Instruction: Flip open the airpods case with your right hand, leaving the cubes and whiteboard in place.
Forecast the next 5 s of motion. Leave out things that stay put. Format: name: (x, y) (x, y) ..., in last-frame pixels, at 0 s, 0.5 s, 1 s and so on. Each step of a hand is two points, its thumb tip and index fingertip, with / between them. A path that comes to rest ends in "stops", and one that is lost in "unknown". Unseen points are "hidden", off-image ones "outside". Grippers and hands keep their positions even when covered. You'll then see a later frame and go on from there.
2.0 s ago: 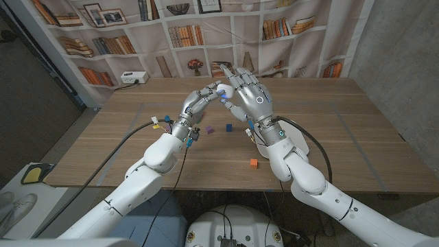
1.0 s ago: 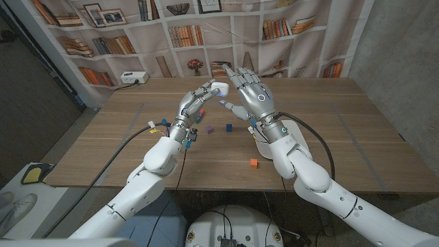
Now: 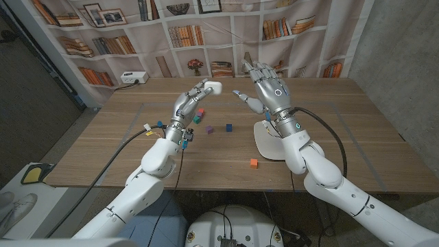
white AirPods case: (213, 88) (212, 88) (213, 88) (215, 88) (217, 88) (219, 89) (221, 90) (223, 90) (226, 89) (229, 90) (230, 91)
left robot hand: (212, 89)/(206, 80) (211, 89)/(206, 79) (212, 89)/(207, 79) (214, 89)/(209, 80) (215, 89)/(211, 80) (217, 89)/(213, 80) (220, 91)/(216, 82) (222, 91)/(218, 82) (225, 91)/(221, 81) (227, 91)/(223, 81) (229, 92)/(225, 82)
right robot hand: (233, 91)/(244, 60) (242, 80)/(256, 52) (245, 75)/(259, 45) (243, 74)/(255, 44) (240, 74)/(250, 43) (237, 74)/(246, 43) (231, 77)/(238, 49) (227, 78)/(233, 52) stops

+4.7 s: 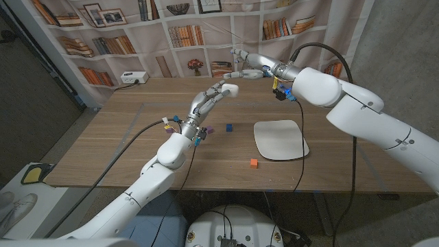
right robot hand: (224, 76)/(231, 51) (223, 78)/(229, 53) (223, 80)/(228, 55) (223, 82)/(227, 57) (225, 85)/(226, 59) (227, 88)/(225, 61) (227, 90)/(224, 63) (227, 91)/(224, 63) (227, 91)/(223, 64) (227, 92)/(222, 65) (228, 91)/(219, 65)

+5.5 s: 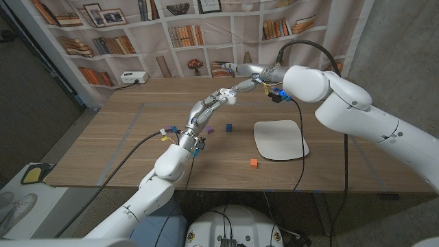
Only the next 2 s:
white AirPods case: (228, 97) (229, 98) (228, 98) (223, 97) (218, 96)
left robot hand: (226, 99)/(222, 90) (227, 101)/(223, 91) (225, 101)/(222, 91) (220, 100)/(217, 90) (216, 98)/(212, 89)
right robot hand: (231, 89)/(217, 65) (233, 85)/(213, 65) (232, 82)/(213, 64) (230, 79)/(218, 66) (229, 75)/(223, 67)

